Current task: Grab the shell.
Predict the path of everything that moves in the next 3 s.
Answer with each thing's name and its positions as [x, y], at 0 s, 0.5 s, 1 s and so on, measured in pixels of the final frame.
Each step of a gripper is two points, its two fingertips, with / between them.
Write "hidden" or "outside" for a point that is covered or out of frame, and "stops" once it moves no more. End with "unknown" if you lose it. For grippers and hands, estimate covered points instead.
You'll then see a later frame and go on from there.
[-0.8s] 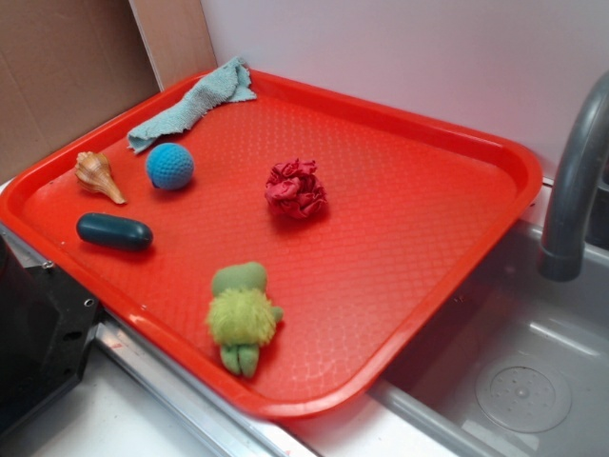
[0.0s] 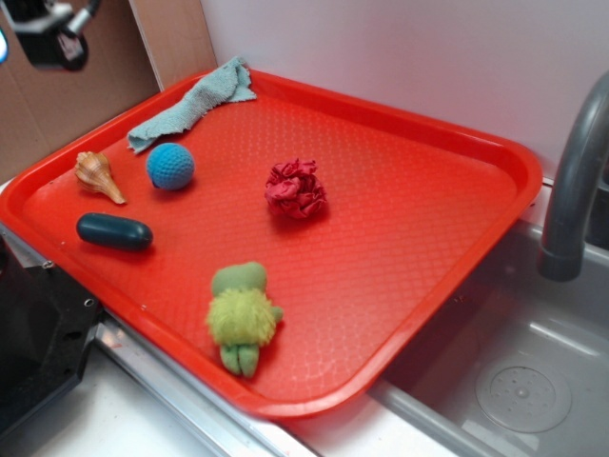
tan spiral seashell: [97, 175] [97, 175] [99, 175] [100, 182] [77, 138] [84, 52] [88, 1]
robot's right gripper: outside/[64, 70] [28, 128]/[97, 116] [69, 177]/[133, 164] [89, 177]/[138, 166] [78, 129]/[122, 129] [114, 0]/[153, 7] outside

